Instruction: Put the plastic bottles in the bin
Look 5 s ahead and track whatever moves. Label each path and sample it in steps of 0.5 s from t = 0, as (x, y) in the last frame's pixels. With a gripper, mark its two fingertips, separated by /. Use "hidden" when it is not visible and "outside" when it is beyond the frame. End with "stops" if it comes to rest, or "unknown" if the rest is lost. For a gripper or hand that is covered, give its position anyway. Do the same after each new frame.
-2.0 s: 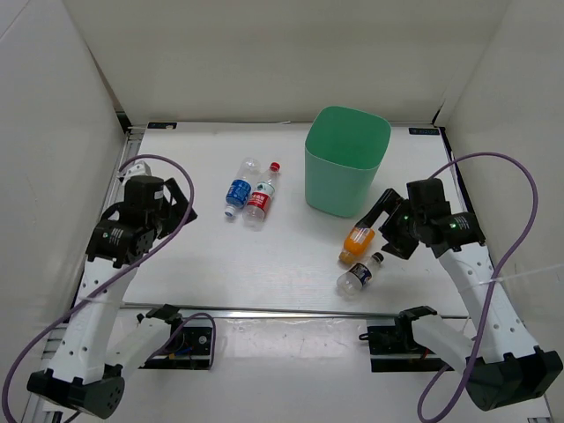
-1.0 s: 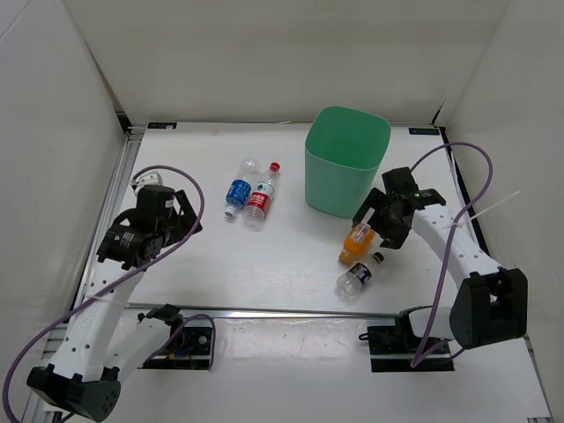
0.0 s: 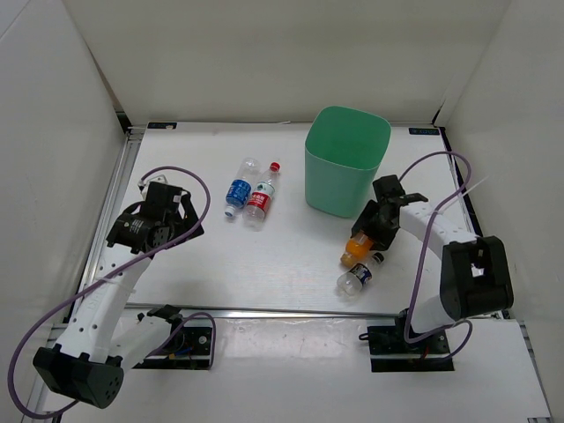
orange juice bottle: (359, 246) (383, 176) (373, 123) (341, 163) hidden hidden hidden (340, 166) hidden hidden hidden
small clear bottle with black cap: (360, 275) (360, 275) (360, 275) (360, 275) (360, 275) (360, 275) (362, 270) (382, 145) (357, 153) hidden hidden
robot's left gripper: (165, 242)/(196, 230) (165, 243)/(195, 231) (170, 240)/(200, 228) (170, 243)/(200, 231) (173, 251)/(203, 239) (174, 251)/(204, 240) (176, 255)/(206, 244) (177, 256)/(207, 245) (180, 255)/(210, 245) (189, 189)/(218, 178) (227, 178)/(251, 171)
robot's right gripper: (354, 237)/(371, 248) (380, 171)/(396, 185) (375, 106)/(389, 122) (383, 99)/(403, 123) (372, 231)/(390, 257) (364, 262)/(383, 287) (363, 264)/(370, 272) (383, 135)/(395, 146) (355, 109)/(380, 126) (372, 131)/(400, 148) (363, 171)/(392, 185)

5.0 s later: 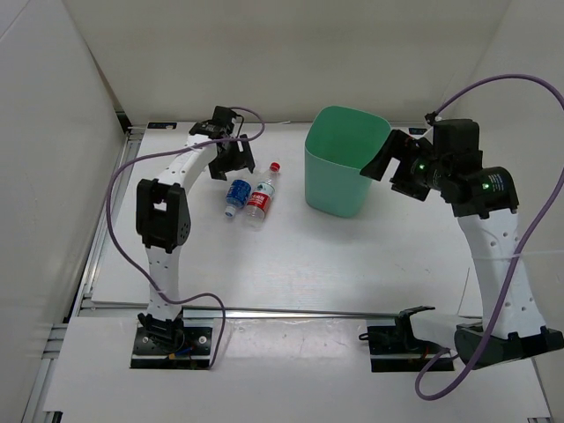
clear bottle with blue label: (241, 188) (239, 189) (232, 189) (229, 73) (300, 69) (346, 122) (358, 150) (360, 158) stops
clear bottle with red label: (262, 197) (262, 197) (272, 197) (269, 197) (266, 197) (267, 197) (269, 197) (273, 197) (270, 197) (275, 197) (275, 197)
robot's left gripper: (227, 178)/(251, 171) (229, 186)/(251, 179) (225, 191)/(243, 184) (220, 77)/(235, 64) (303, 67)/(316, 57) (340, 98)/(361, 95) (263, 105)/(291, 99) (239, 172)/(262, 163) (264, 180)/(286, 173) (262, 194)/(284, 187) (265, 203)/(285, 195)
robot's right gripper: (363, 171)/(392, 185) (368, 176)/(399, 189) (379, 173)/(408, 189) (380, 184)/(407, 203) (390, 179)/(415, 199) (400, 181)/(427, 199) (394, 180)/(420, 198) (386, 182)/(410, 201) stops

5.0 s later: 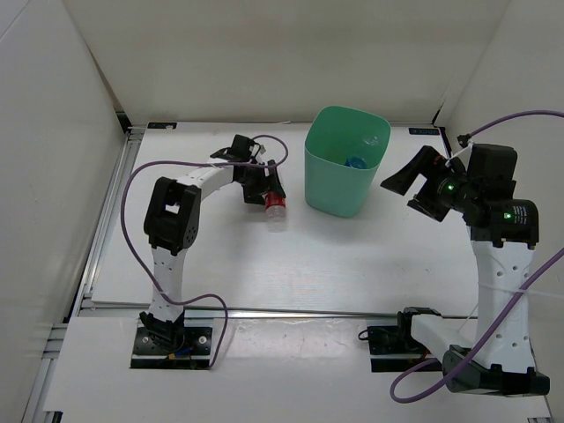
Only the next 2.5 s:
clear bottle with red label: (275, 197) (260, 136) (290, 79) (345, 116) (344, 166) (335, 161)
robot's left gripper: (266, 203)/(284, 196) (260, 190)/(273, 184) (278, 50)/(290, 46) (337, 103)/(355, 104) (302, 128)/(325, 129) (212, 175)/(242, 177)
robot's right gripper: (384, 182)/(409, 201) (383, 185)/(407, 204) (382, 194)/(405, 214) (388, 197)/(414, 216) stops

